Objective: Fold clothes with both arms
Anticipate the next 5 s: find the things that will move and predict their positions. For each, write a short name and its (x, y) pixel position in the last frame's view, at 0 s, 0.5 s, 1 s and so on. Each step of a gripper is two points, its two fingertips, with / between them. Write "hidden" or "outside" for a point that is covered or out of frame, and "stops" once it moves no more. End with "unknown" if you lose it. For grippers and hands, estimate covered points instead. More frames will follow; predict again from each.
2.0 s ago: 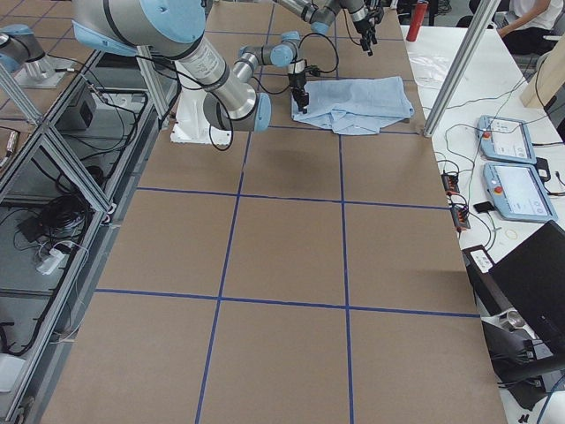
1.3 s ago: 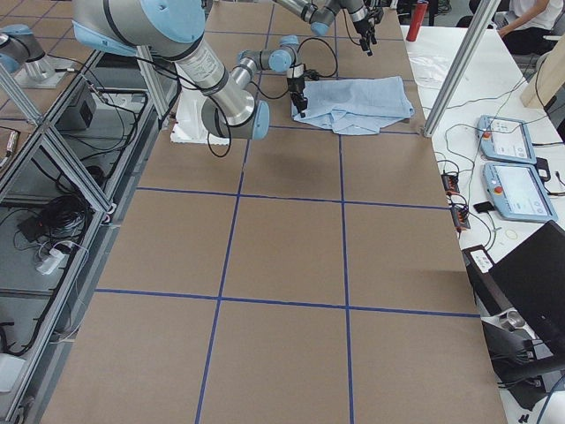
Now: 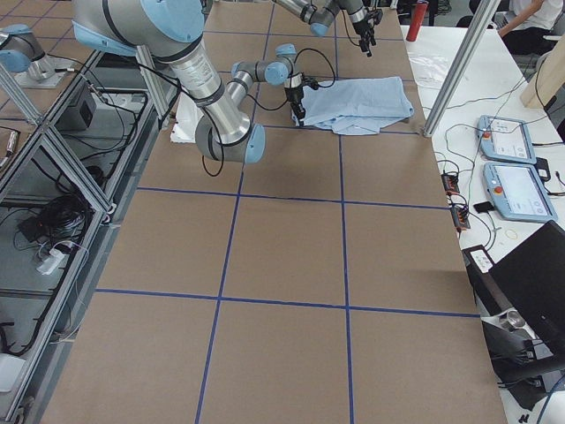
robot's left gripper: (374, 46)/(369, 57) (373, 47)/(369, 58) (373, 48)/(368, 58) (371, 47)/(367, 58) (370, 47)/(366, 58) (370, 47)/(366, 58) (370, 48)/(366, 58) (369, 48)/(364, 58) (356, 48)/(353, 56) (324, 59)/(322, 63) (305, 74)/(305, 79)
robot's right gripper: (301, 125)/(301, 126) (301, 121)/(303, 127) (316, 109)/(319, 120) (325, 106)/(328, 114) (328, 111)/(330, 118) (330, 114)/(333, 121) (345, 122)/(350, 127) (350, 126)/(357, 132) (344, 112)/(347, 125) (334, 109)/(331, 125) (331, 108)/(325, 125)

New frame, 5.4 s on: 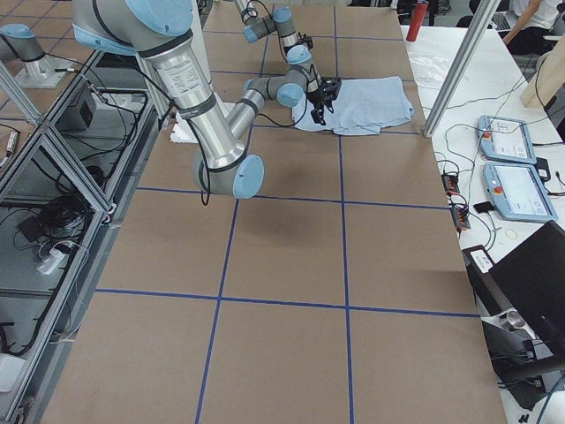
robot's left gripper: (300, 78)/(302, 84) (297, 84)/(297, 88) stops
robot's right gripper: (330, 108)/(324, 125) (329, 108)/(324, 125) (329, 108)/(323, 124) (328, 108)/(323, 124) (328, 108)/(322, 125) (323, 106)/(316, 123) (310, 106)/(300, 118) (302, 108)/(292, 116) (299, 111)/(289, 118) stops

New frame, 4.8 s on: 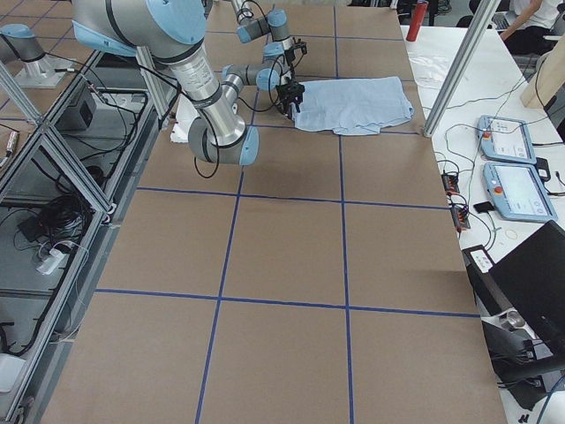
light blue shirt: (352, 105) (352, 105) (353, 105) (353, 105) (349, 104) (337, 105) (304, 112) (303, 114) (305, 114) (310, 112) (315, 110)
robot's left gripper: (294, 87)/(294, 87) (294, 87)/(294, 87) (294, 87)/(294, 87) (294, 87)/(294, 87) (292, 83)/(292, 83) (282, 79)/(282, 79) (250, 74)/(250, 74) (249, 69)/(249, 69) (271, 72)/(271, 72) (303, 69)/(303, 69) (320, 67)/(320, 67)
robot's right gripper: (298, 113)/(289, 119) (298, 114)/(290, 120) (299, 116)/(291, 121) (297, 118)/(296, 119) (300, 112)/(300, 112) (288, 105)/(288, 105) (261, 93)/(261, 93) (270, 93)/(270, 93) (293, 94)/(293, 94) (320, 94)/(320, 94) (338, 95)/(338, 95)

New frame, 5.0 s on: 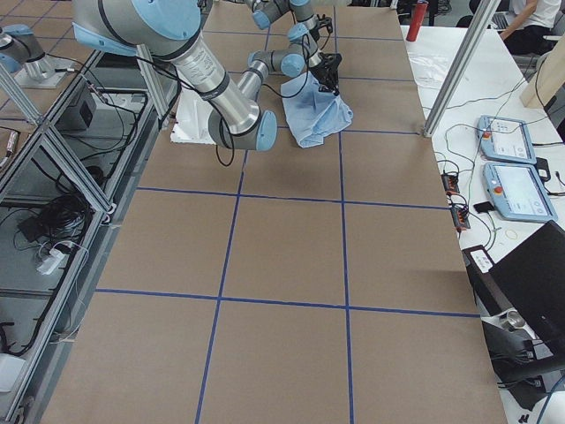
light blue shirt: (315, 110) (319, 110) (323, 109) (327, 108) stops
robot's left gripper: (319, 66)/(319, 67) (330, 75)/(330, 75) (341, 76)/(341, 76) (345, 72)/(345, 78) (345, 53)/(340, 62) (335, 25)/(327, 34) outside/(322, 2) outside outside stops
robot's right gripper: (337, 95)/(337, 95) (344, 97)/(344, 97) (348, 99)/(348, 99) (356, 93)/(351, 102) (363, 88)/(356, 102) (373, 116)/(373, 131) (375, 167)/(384, 186) (339, 229)/(346, 256) (301, 264)/(304, 294) (291, 272)/(293, 303) (288, 275)/(289, 305)

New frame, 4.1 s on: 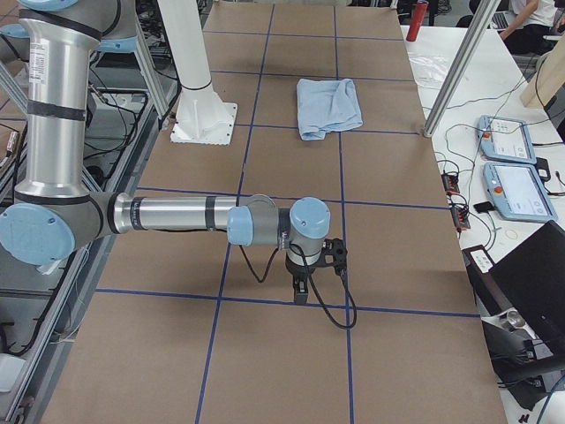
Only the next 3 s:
robot's right gripper: (296, 268)/(298, 298) (290, 273)/(292, 303) (288, 275)/(288, 306) (291, 271)/(292, 302) stops

